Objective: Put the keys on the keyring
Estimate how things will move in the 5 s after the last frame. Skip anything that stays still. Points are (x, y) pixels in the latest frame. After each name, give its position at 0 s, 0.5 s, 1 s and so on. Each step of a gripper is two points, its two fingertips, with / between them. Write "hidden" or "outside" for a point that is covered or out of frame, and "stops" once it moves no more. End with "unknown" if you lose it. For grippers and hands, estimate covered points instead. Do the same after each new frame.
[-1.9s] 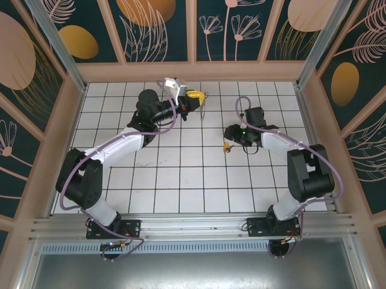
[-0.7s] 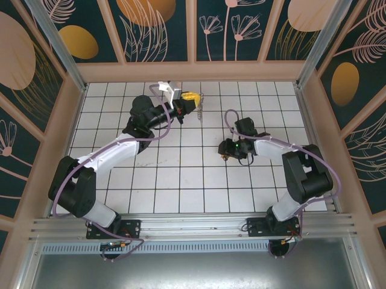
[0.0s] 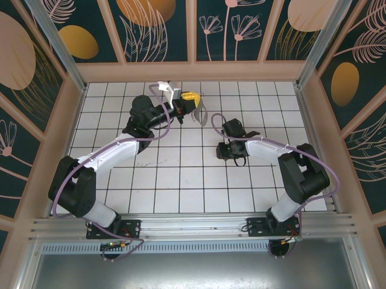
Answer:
metal keyring holder with rings: (200, 111) (200, 110) (202, 111) (200, 110) (199, 109) (198, 109) (200, 110) (199, 110) (201, 112) (204, 114) (208, 117)
key with yellow tag: (225, 157) hidden (225, 157) (225, 157) hidden hidden hidden (223, 136) (228, 126) (222, 118) (215, 109)
robot's left gripper: (199, 96)/(199, 96) (199, 96)/(199, 96) (198, 96)/(198, 96) (198, 96)/(198, 96) (197, 96)/(197, 96) (197, 95)/(197, 96) (197, 95)/(197, 95) (197, 95)/(197, 95) (198, 97)/(198, 97) (202, 99)/(202, 99) (206, 102)/(206, 102)
robot's right gripper: (220, 154)/(227, 154) (220, 156)/(226, 155) (219, 153)/(225, 153) (218, 152)/(224, 153) (218, 156)/(224, 155) (220, 158)/(224, 157) (224, 154)/(224, 154) (225, 135)/(225, 135) (229, 125)/(229, 125) (230, 113)/(230, 113) (217, 106)/(217, 106)

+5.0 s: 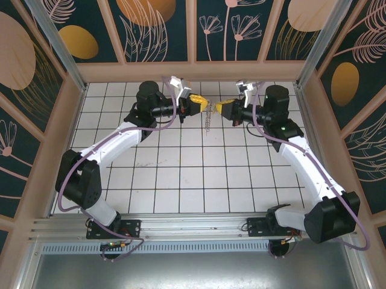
metal keyring holder with rings: (208, 117) (207, 118) (206, 118) (208, 118) (208, 118) (207, 118) (206, 118) (204, 116) (209, 111) (209, 109) (208, 105)
key with yellow tag: (215, 109) (212, 109) (210, 109) (209, 111) (210, 111) (211, 111) (211, 110) (210, 110) (212, 104) (213, 102) (212, 98)
robot's left gripper: (206, 102)/(206, 102) (206, 103)/(206, 103) (207, 103)/(207, 103) (207, 104)/(207, 105) (207, 104)/(207, 105) (207, 105)/(207, 106) (207, 103)/(207, 103) (208, 100)/(208, 100) (208, 94)/(208, 94) (209, 91)/(209, 92) (207, 87)/(207, 87)
robot's right gripper: (217, 106)/(217, 106) (213, 108)/(213, 108) (212, 107)/(212, 107) (212, 107)/(212, 107) (212, 106)/(212, 106) (215, 108)/(215, 108) (212, 110)/(212, 110) (211, 109)/(211, 109) (226, 105)/(230, 103) (227, 89)/(230, 86) (221, 88)/(223, 85)

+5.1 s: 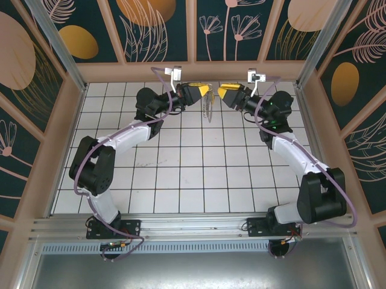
robot's left gripper: (207, 87)/(207, 87) (208, 87)/(208, 87) (208, 87)/(208, 87) (207, 87)/(207, 87) (198, 80)/(201, 84) (197, 70)/(202, 78) (199, 78)/(200, 84) (200, 81)/(201, 86) (203, 82)/(203, 87) (204, 85)/(204, 85) (204, 89)/(204, 89)
robot's right gripper: (219, 89)/(221, 86) (213, 89)/(215, 86) (212, 87)/(213, 86) (212, 86)/(212, 86) (214, 81)/(214, 81) (211, 82)/(211, 82) (211, 84)/(211, 84) (208, 83)/(208, 83) (206, 83)/(206, 83) (206, 83)/(206, 83) (212, 86)/(213, 84)

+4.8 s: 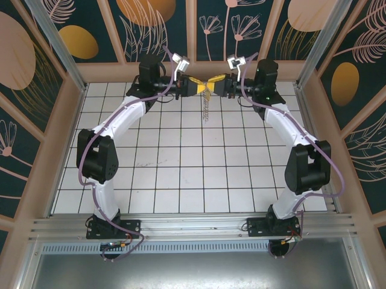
metal keyring holder with rings: (206, 104) (205, 104) (204, 102) (199, 101) (199, 102) (205, 100) (200, 97) stops
key with yellow tag: (208, 95) (207, 96) (206, 94) (204, 95) (204, 96) (205, 92) (201, 87) stops
robot's left gripper: (204, 87)/(204, 87) (203, 87)/(203, 87) (203, 84)/(203, 85) (202, 87)/(202, 87) (201, 86)/(201, 87) (199, 82)/(199, 82) (195, 75)/(195, 75) (197, 75)/(197, 75) (198, 76)/(198, 76) stops
robot's right gripper: (208, 84)/(209, 82) (212, 87)/(213, 85) (208, 87)/(209, 86) (208, 92)/(208, 92) (203, 94)/(203, 93) (218, 90)/(221, 87) (212, 72)/(214, 72) (207, 71)/(208, 71) (203, 73)/(204, 72) stops

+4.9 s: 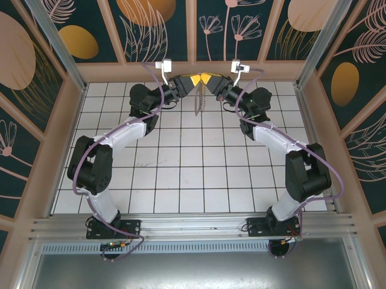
metal keyring holder with rings: (200, 96) (205, 93) (210, 90) (210, 89) (208, 91) (207, 92) (206, 91) stops
key with yellow tag: (202, 87) (206, 85) (210, 83) (211, 82) (209, 83) stops
robot's left gripper: (199, 77)/(199, 77) (198, 71)/(201, 75) (198, 63)/(201, 69) (202, 68)/(203, 73) (203, 68)/(204, 72) (204, 68)/(204, 70) (205, 72)/(205, 73) stops
robot's right gripper: (203, 74)/(203, 74) (211, 74)/(211, 74) (213, 68)/(213, 68) (211, 70)/(211, 70) (210, 70)/(210, 70) (208, 71)/(208, 71) (208, 71)/(208, 71) (208, 71)/(208, 70) (216, 76)/(217, 74) (211, 76)/(211, 74) (210, 76)/(210, 76)

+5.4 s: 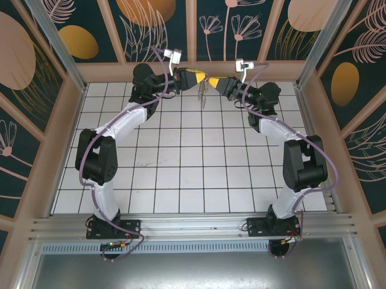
key with yellow tag: (206, 84) (200, 86) (203, 85) (197, 84) (204, 85) (201, 84) (202, 84) (202, 85) (202, 84) (204, 84) (210, 84)
robot's left gripper: (203, 74)/(203, 74) (202, 74)/(202, 74) (200, 72)/(200, 72) (197, 71)/(197, 71) (200, 71)/(200, 71) (200, 71)/(200, 71) (199, 71)/(200, 71) (199, 71)/(200, 71) (200, 71)/(200, 71) (200, 70)/(201, 71) (195, 61)/(199, 64)
robot's right gripper: (210, 79)/(210, 79) (204, 82)/(204, 82) (211, 89)/(211, 88) (222, 73)/(223, 72) (212, 70)/(213, 71) (211, 70)/(212, 70) (207, 67)/(208, 67) (205, 68)/(205, 69) (204, 72)/(204, 72) (206, 72)/(206, 72) (214, 71)/(214, 71)

